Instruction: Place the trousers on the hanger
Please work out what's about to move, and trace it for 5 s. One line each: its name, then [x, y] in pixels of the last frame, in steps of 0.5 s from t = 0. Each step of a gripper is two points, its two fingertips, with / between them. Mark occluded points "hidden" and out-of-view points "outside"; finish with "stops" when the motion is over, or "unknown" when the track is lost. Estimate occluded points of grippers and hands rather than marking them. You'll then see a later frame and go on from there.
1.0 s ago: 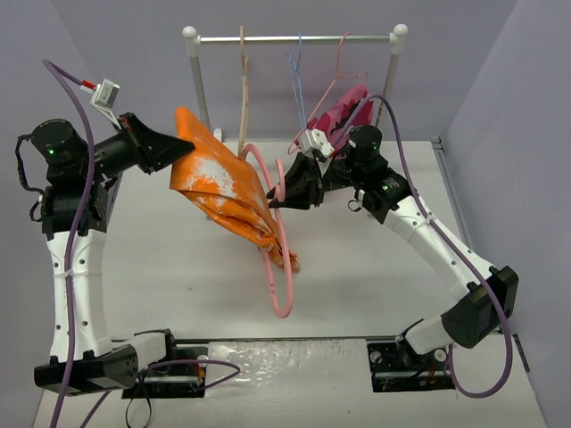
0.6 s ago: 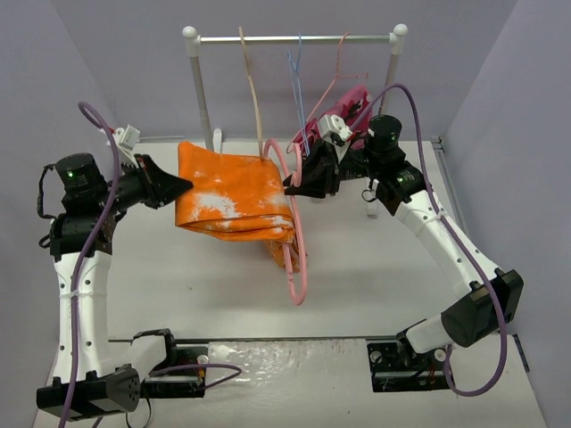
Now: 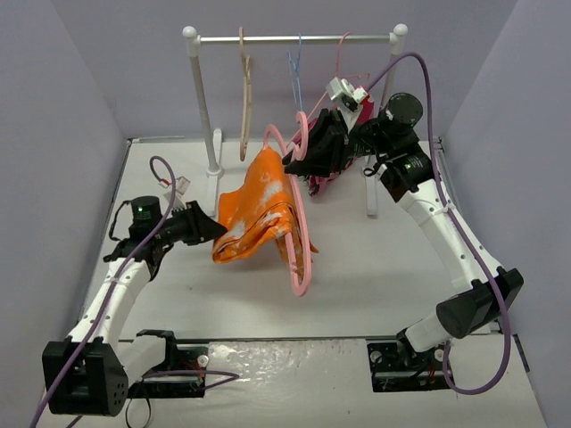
orange and white trousers: [261, 211] [286, 200] [269, 225] [288, 218] [290, 218] [289, 218] [281, 224] [258, 246] [234, 251] [213, 225] [234, 174]
thick pink plastic hanger: [294, 202] [290, 191] [257, 207] [256, 191] [255, 187] [253, 185] [244, 188] [224, 209] [202, 219] [188, 193] [211, 134]
robot's left gripper: [221, 229]/[224, 228] [207, 230]/[232, 227] [179, 182]/[213, 191] [215, 198]/[247, 214] [227, 201]/[250, 213] [236, 204]/[248, 211] [238, 209]/[240, 211] [211, 220]/[213, 222] [184, 231]/[187, 232] [178, 208]/[182, 208] [205, 146]/[208, 146]
robot's right gripper: [285, 168]/[284, 162] [283, 157]/[282, 150] [255, 181]/[257, 175] [254, 167]/[257, 162] [253, 164]/[257, 160] [252, 163]/[255, 159] [248, 167]/[252, 162] [234, 177]/[251, 152] [255, 155]/[284, 123] [280, 167]/[310, 140] [312, 176]/[346, 150]

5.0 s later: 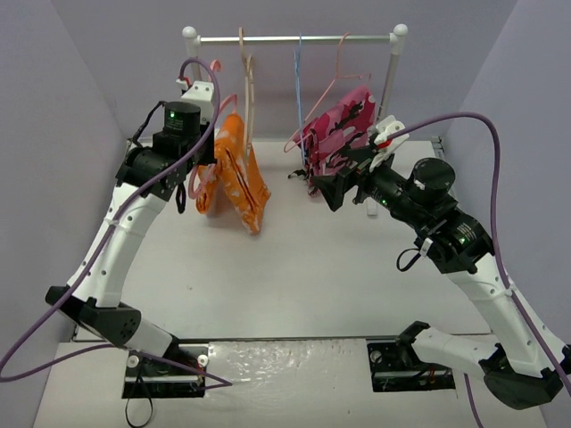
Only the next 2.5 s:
orange and white trousers: [234, 174] [246, 153] [258, 134] [259, 135] [233, 134] [240, 137]
thick pink plastic hanger: [211, 134] [227, 114] [242, 97] [235, 98] [223, 97] [225, 98]
beige hanger: [248, 98] [256, 97] [264, 96] [260, 95] stops
robot's left gripper: [205, 146]/[208, 146] [221, 108]/[224, 108] [247, 112]/[250, 113] [231, 110]/[234, 110] [196, 110]/[219, 109] [131, 157]/[176, 157]
robot's right gripper: [313, 176]/[346, 150] [319, 182]/[353, 159] [320, 182]/[355, 160] [318, 186]/[352, 164] [337, 189]/[374, 172] [381, 188]/[426, 183]

